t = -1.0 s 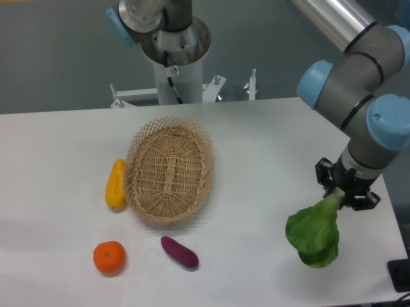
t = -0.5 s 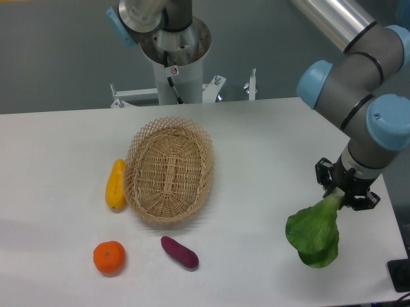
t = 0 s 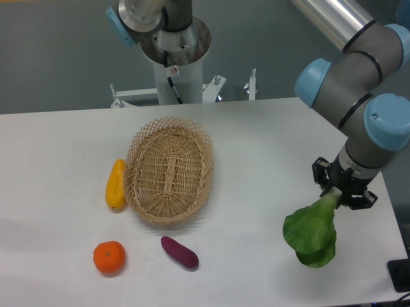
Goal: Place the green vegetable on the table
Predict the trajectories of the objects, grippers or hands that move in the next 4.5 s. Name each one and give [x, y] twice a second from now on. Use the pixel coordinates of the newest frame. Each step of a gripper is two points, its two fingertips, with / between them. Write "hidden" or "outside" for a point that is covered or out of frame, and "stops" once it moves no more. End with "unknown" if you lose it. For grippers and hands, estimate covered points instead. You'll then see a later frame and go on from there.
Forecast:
green leafy vegetable: [312, 230] [277, 223] [259, 199] [256, 177] [258, 167] [263, 167] stops
gripper: [331, 199]/[331, 199] [297, 204]/[297, 204] [280, 173]/[280, 173] [276, 151]/[275, 150] [285, 150]/[273, 136] [305, 157]/[282, 134] [328, 167]/[301, 143] [347, 188]/[316, 163] [363, 214]/[327, 191] [360, 216]/[325, 191]

